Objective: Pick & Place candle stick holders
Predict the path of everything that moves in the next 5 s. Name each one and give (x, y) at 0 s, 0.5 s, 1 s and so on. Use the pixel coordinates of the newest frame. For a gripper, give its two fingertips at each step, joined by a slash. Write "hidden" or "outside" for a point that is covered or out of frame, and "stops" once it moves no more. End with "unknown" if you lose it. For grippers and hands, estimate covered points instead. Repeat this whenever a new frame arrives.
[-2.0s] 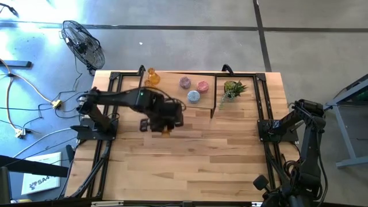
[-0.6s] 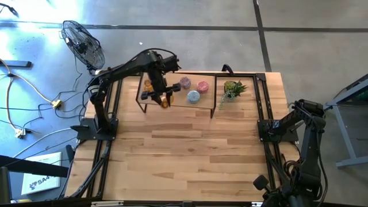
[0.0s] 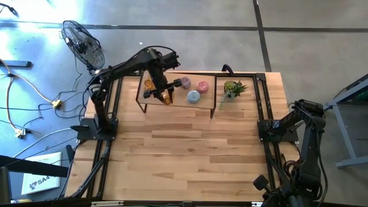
amber glass candlestick holder: (166, 98) (168, 95) (168, 94) (168, 93) (169, 94) (170, 92) (170, 92) (170, 92) (171, 91) (179, 86) (194, 91)
robot's left gripper: (167, 105)/(172, 103) (169, 103)/(173, 101) (169, 102)/(174, 100) (168, 101)/(174, 99) (169, 101)/(174, 99) (171, 101)/(176, 98) (170, 99)/(175, 97) (170, 98)/(175, 96) (170, 101)/(175, 99) (175, 94)/(180, 94) (192, 95)/(194, 100)

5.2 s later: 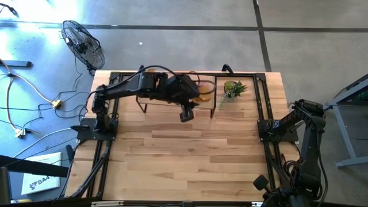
amber glass candlestick holder: (201, 95) (206, 112) (198, 126) (200, 127) (200, 127) (198, 126) (196, 125) (195, 120) (193, 117) (192, 114) (192, 113)
robot's left gripper: (197, 98)/(198, 104) (208, 110)/(205, 116) (213, 122)/(208, 124) (214, 126)/(214, 124) (213, 129)/(215, 125) (213, 128)/(215, 122) (207, 127)/(209, 121) (207, 122)/(208, 115) (205, 115)/(206, 108) stops

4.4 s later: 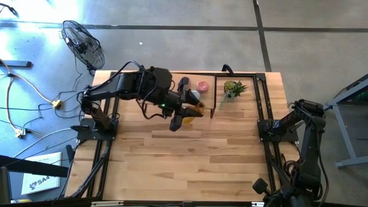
amber glass candlestick holder: (192, 114) (192, 113) (192, 113) (193, 113) (192, 112) (193, 107) (191, 99) (185, 95) (183, 95) (181, 94) (179, 94)
robot's left gripper: (203, 115)/(204, 108) (204, 115)/(204, 108) (203, 115)/(203, 108) (203, 113)/(203, 107) (203, 112)/(203, 106) (203, 109)/(203, 102) (198, 97)/(197, 90) (193, 96)/(192, 89) (192, 98)/(191, 91) (189, 97)/(188, 90) (188, 97)/(187, 90)

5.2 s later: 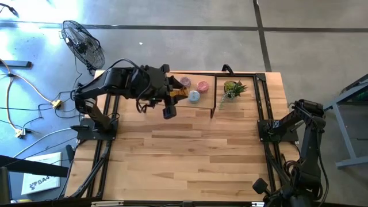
amber glass candlestick holder: (178, 94) (170, 94) (159, 95) (147, 98) (139, 101) (157, 103) (167, 101) (170, 99) stops
robot's left gripper: (187, 97)/(186, 90) (179, 97)/(178, 90) (173, 97)/(172, 90) (156, 98)/(156, 91) (151, 99)/(150, 92) (169, 101)/(167, 95) (177, 97)/(175, 91) (175, 96)/(174, 90) (178, 91)/(176, 86) stops

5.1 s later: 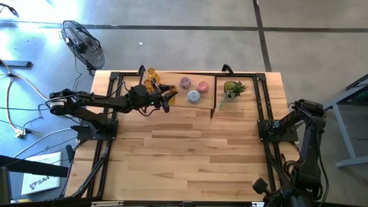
robot's left gripper: (178, 92)/(176, 87) (178, 92)/(176, 87) (178, 93)/(176, 88) (180, 89)/(178, 84) (180, 92)/(177, 87) (180, 95)/(178, 90) (178, 90)/(175, 84) (179, 89)/(174, 82) (181, 89)/(176, 81) (181, 99)/(178, 89) (182, 128)/(182, 125)

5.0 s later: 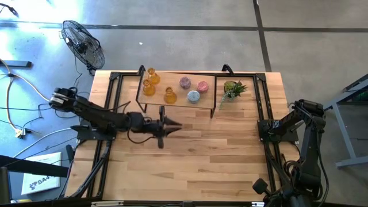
robot's left gripper: (182, 128)/(182, 125) (180, 140)/(180, 140) (172, 161)/(172, 161) (169, 167)/(169, 167) (165, 167)/(165, 167) (162, 166)/(162, 166) (167, 170)/(167, 170) (167, 155)/(167, 155) (153, 140)/(153, 140) (142, 134)/(142, 134) (145, 125)/(145, 125)

